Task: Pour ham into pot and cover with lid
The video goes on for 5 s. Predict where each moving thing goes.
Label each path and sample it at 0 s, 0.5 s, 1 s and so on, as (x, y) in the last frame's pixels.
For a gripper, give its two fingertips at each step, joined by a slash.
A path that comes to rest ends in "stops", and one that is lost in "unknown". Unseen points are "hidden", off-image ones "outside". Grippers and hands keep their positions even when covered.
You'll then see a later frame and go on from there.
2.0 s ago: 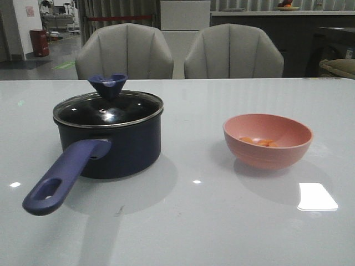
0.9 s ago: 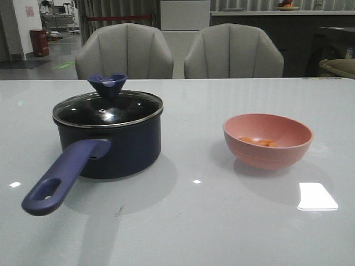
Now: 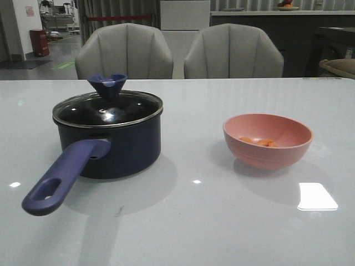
glass lid with blue knob: (108, 105) (108, 105) (108, 105) (108, 105) (108, 105) (108, 105) (108, 103) (92, 91) (33, 78) (18, 111) (3, 145)
left gripper: outside outside outside (63, 55)/(116, 53) (79, 77)/(131, 78) (87, 84)/(133, 85) (88, 83)/(133, 84) (70, 70)/(116, 70) (10, 46)/(59, 52) outside outside

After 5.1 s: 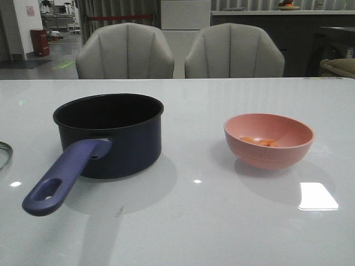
pink bowl: (268, 141) (268, 141) (268, 141) (268, 141) (268, 141) (268, 141) (268, 141) (268, 141) (268, 141) (251, 112) (173, 67)
orange ham slices: (261, 144) (261, 144) (261, 144) (261, 144) (261, 144) (261, 144) (261, 144) (261, 144) (261, 144) (247, 117) (173, 76)
right gripper: outside outside outside outside outside outside outside (316, 100)/(354, 102) (291, 143)/(319, 144) (278, 109)/(289, 110) (202, 63)/(213, 64)

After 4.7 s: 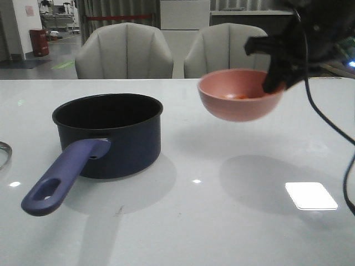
pink bowl: (241, 94) (127, 49) (105, 27) (101, 44) (99, 53) (96, 57) (98, 36) (166, 43) (242, 65) (257, 100) (272, 135)
orange ham slices: (239, 100) (129, 60) (106, 52) (112, 73) (108, 88) hidden hidden hidden hidden hidden hidden
right gripper: (268, 91)/(279, 92) (158, 44)/(169, 46) (129, 39)/(142, 43) (110, 59)/(119, 63) (108, 80)/(117, 84) (109, 88)/(117, 92) (103, 48)/(112, 53) (178, 42)/(188, 46) (263, 52)/(278, 54) (277, 68)/(300, 69) (291, 84)/(323, 85)

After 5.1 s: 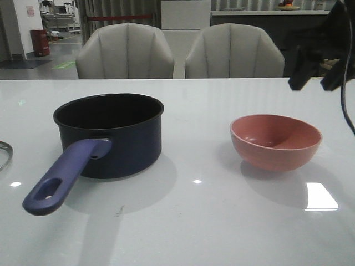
glass lid with blue knob: (0, 152) (0, 152) (0, 152) (0, 152) (0, 152) (0, 152) (0, 152) (0, 152) (0, 152) (0, 151) (0, 124)
right gripper: (295, 88)/(328, 89) (296, 8)/(335, 8) outside outside outside outside outside outside outside outside outside

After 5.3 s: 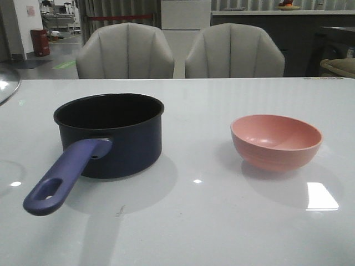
glass lid with blue knob: (0, 88) (74, 64) (101, 90) (106, 95) (106, 98) (106, 101) stops
left gripper: outside (49, 51)/(92, 55) (80, 78)/(120, 82) (85, 84)/(124, 86) (84, 88)/(123, 92) (83, 92)/(121, 97) (81, 95)/(119, 102) (80, 87)/(120, 96) outside outside outside

